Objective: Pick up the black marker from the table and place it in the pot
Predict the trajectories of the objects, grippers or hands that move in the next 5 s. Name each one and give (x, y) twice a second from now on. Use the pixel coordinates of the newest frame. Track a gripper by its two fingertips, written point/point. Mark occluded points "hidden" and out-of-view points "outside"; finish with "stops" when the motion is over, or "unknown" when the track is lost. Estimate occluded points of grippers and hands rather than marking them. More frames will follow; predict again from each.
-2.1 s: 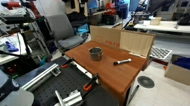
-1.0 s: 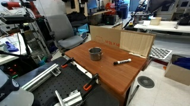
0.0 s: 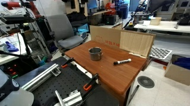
gripper: (82, 14)/(74, 9) (83, 17)/(75, 11) (93, 22)/(86, 15) (105, 33)/(100, 25) (113, 45)/(109, 37) (120, 52)/(117, 44) (123, 59)/(120, 52) (126, 62)/(123, 55) (127, 63)/(125, 58) (128, 62)/(127, 60) (128, 61)/(127, 60)

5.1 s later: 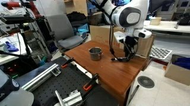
black and white marker: (120, 59) (117, 50) (110, 43) (102, 46) (98, 48) (97, 49) (97, 51) stops
gripper: (127, 61)/(126, 59) (126, 52)/(125, 50) (118, 43)/(117, 42) (110, 45)/(108, 44) (105, 47)/(103, 45) (103, 46)/(101, 45) (104, 48)/(100, 45) (105, 50)/(99, 44) (101, 51)/(95, 45) (92, 43)/(87, 38) (92, 45)/(86, 39)

